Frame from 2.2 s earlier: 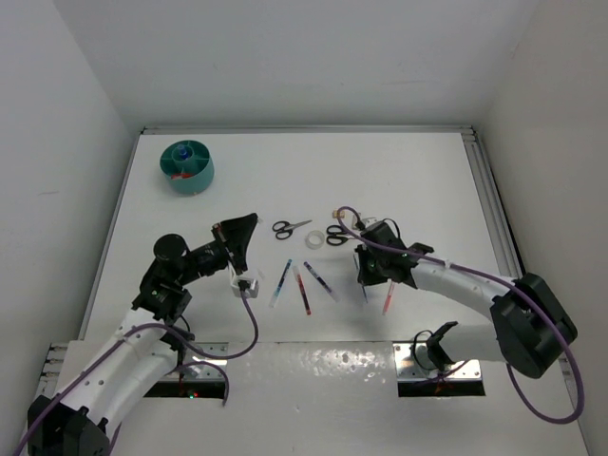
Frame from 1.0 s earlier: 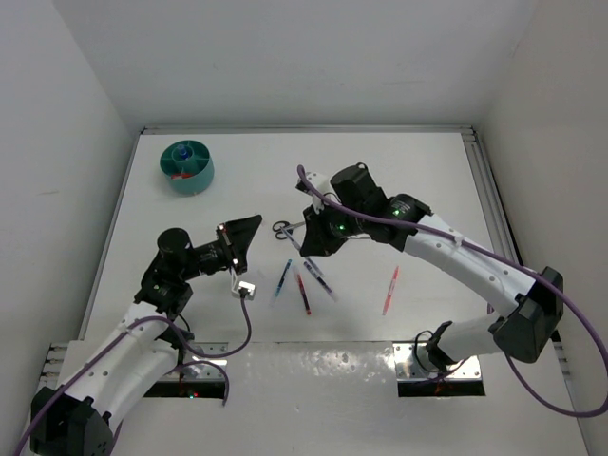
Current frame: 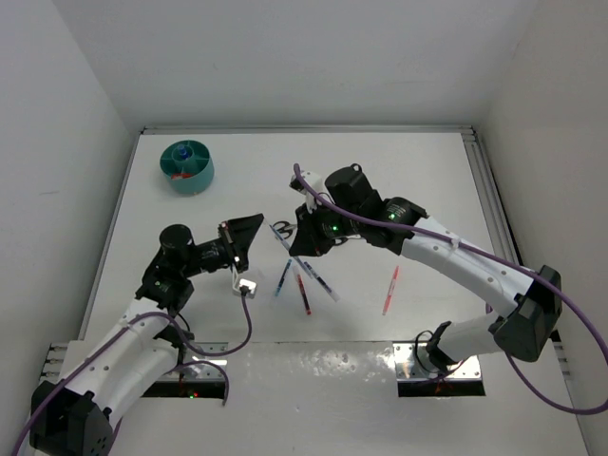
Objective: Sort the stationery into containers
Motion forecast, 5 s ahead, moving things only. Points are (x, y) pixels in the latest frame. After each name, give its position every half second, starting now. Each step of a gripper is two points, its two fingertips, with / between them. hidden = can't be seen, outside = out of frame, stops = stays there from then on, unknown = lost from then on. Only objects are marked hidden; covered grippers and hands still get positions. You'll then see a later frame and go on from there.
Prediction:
light blue highlighter pen: (291, 252) (289, 251) (289, 251) (289, 252) (289, 254) (288, 257) (287, 267) (292, 303) (288, 309) (290, 298) (291, 290)
clear pen cap: (264, 217) (265, 215) (265, 217) (266, 221) (267, 225) (268, 229) (272, 242) (275, 286) (271, 292) (270, 279) (271, 271)
robot's left gripper: (263, 217)/(263, 218) (264, 214)/(264, 215) (265, 216)/(265, 218) (266, 219)/(266, 220) (270, 225)/(269, 226) (271, 230)/(270, 231) (275, 244)/(274, 246) (278, 286)/(277, 288) (273, 295)/(272, 297) (272, 279)/(271, 281) (273, 271)/(272, 273)
robot's right gripper: (291, 250)/(292, 249) (289, 250)/(290, 249) (289, 250)/(290, 249) (290, 250)/(291, 249) (290, 251)/(291, 250) (289, 254)/(290, 253) (288, 268)/(289, 267) (294, 277)/(295, 277) (289, 272)/(299, 269) (286, 292)/(302, 280) (288, 296)/(295, 291)

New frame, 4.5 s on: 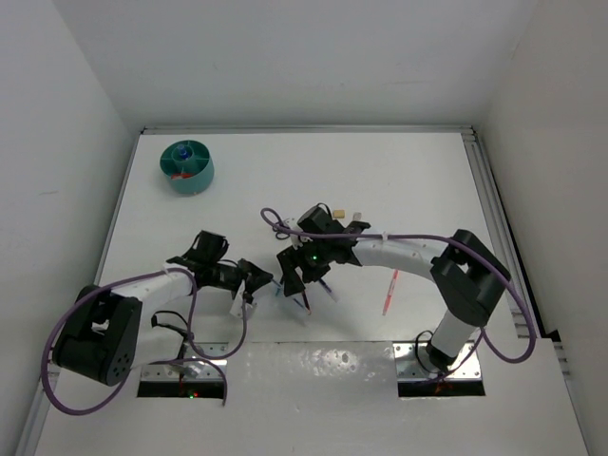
light blue highlighter pen: (290, 296) (292, 289) (288, 282) (287, 279) (288, 280) (290, 272) (293, 259) (294, 216) (285, 218) (281, 213) (276, 204)
clear pen cap: (270, 277) (271, 270) (269, 262) (268, 259) (269, 260) (274, 254) (279, 242) (283, 199) (272, 202) (270, 197) (266, 188)
robot's left gripper: (272, 278)/(271, 280) (273, 270)/(272, 273) (272, 264)/(271, 267) (271, 261)/(270, 263) (272, 262)/(271, 264) (277, 256)/(272, 267) (273, 230)/(271, 247) (277, 201)/(285, 223) (283, 203)/(287, 212) stops
robot's right gripper: (286, 293)/(302, 281) (289, 295)/(294, 291) (287, 287)/(288, 286) (285, 284)/(287, 283) (288, 285)/(289, 284) (285, 280)/(286, 279) (299, 268)/(300, 267) (294, 229)/(295, 227) (283, 229)/(284, 227) (280, 223)/(282, 220) (279, 220)/(280, 218)

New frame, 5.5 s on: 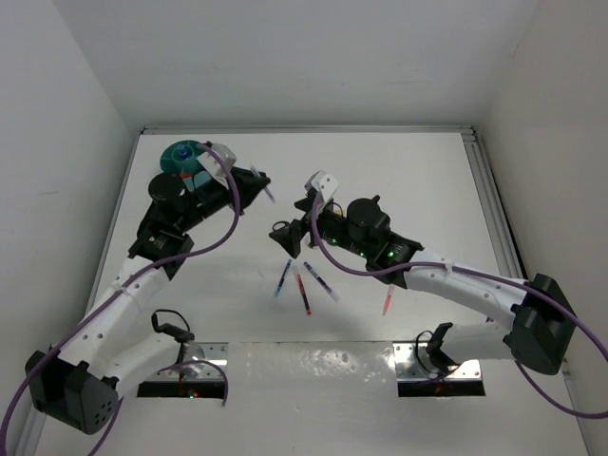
light blue highlighter pen: (263, 184) (189, 154) (194, 153) (199, 157) hidden (207, 157) hidden hidden (207, 157) stops
clear pen cap: (254, 171) hidden hidden hidden hidden (212, 147) hidden hidden (212, 147) stops
robot's left gripper: (264, 173)/(267, 176) (184, 136)/(188, 137) (191, 132)/(194, 133) (195, 139)/(199, 141) (200, 154)/(205, 156) (198, 151)/(212, 159) (200, 141)/(219, 156) (249, 178)/(260, 193) (263, 236)/(275, 246) (262, 263)/(254, 280) (266, 271)/(256, 285)
robot's right gripper: (271, 231)/(294, 203) (284, 237)/(309, 211) (290, 226)/(316, 202) (292, 222)/(318, 199) (295, 222)/(321, 200) (297, 223)/(323, 201) (303, 220)/(330, 198) (337, 249)/(365, 236) (375, 267)/(396, 266) (384, 274)/(412, 283) (386, 273)/(410, 284)

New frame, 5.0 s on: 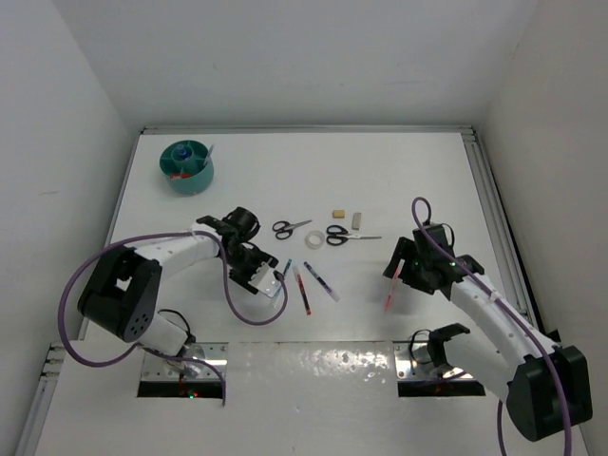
orange highlighter pen: (392, 289) (392, 288) (392, 288) (392, 288) (391, 289) (389, 286) (378, 283) (313, 238) (301, 245) (294, 249) (295, 245)
clear pen cap: hidden hidden hidden hidden hidden (268, 217) (266, 194) (269, 202) (269, 207) (269, 211) (269, 212)
robot's left gripper: (266, 271)/(256, 285) (267, 272)/(260, 281) (269, 270)/(263, 277) (266, 271)/(264, 275) (265, 266)/(264, 269) (266, 213)/(266, 217) (264, 191)/(264, 194) (266, 200)/(266, 201) (267, 206)/(266, 207) stops
robot's right gripper: (386, 273)/(410, 284) (384, 274)/(407, 284) (385, 273)/(407, 283) (385, 272)/(408, 282) (392, 280)/(410, 288) (387, 284)/(392, 286) (381, 280)/(382, 281) (310, 234)/(311, 234) (291, 244)/(291, 243) stops

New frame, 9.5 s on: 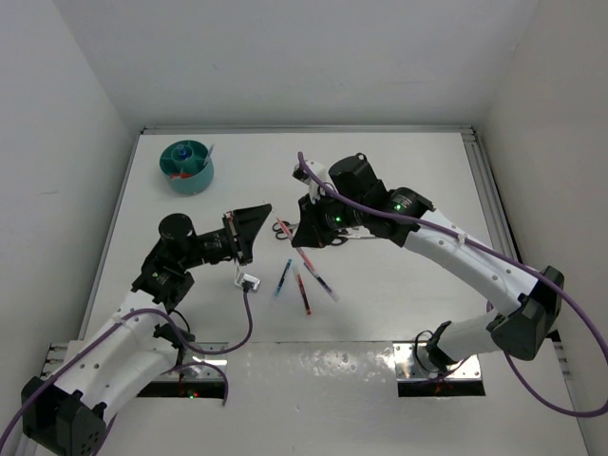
orange highlighter pen: (295, 244) (295, 244) (295, 244) (295, 244) (295, 244) (295, 244) (295, 249) (292, 257) (287, 263) (286, 273) (288, 291)
clear pen cap: (271, 207) (271, 209) (271, 211) (272, 210) (272, 209) (272, 213) (273, 219) (274, 230) (274, 237) (270, 249) (271, 271)
robot's left gripper: (271, 207)/(271, 208) (271, 210)/(271, 211) (272, 212)/(272, 214) (272, 210)/(272, 211) (272, 210)/(272, 211) (272, 214)/(272, 215) (274, 220)/(273, 221) (277, 234)/(277, 235) (277, 241)/(276, 243) (273, 253)/(272, 255) (272, 272)/(271, 274)
robot's right gripper: (294, 241)/(295, 240) (294, 241)/(295, 240) (294, 241)/(295, 240) (294, 241)/(295, 240) (294, 241)/(295, 240) (293, 241)/(294, 240) (291, 242)/(292, 241) (289, 250)/(290, 249) (284, 257)/(285, 257) (283, 267)/(284, 267) (283, 281)/(286, 280)

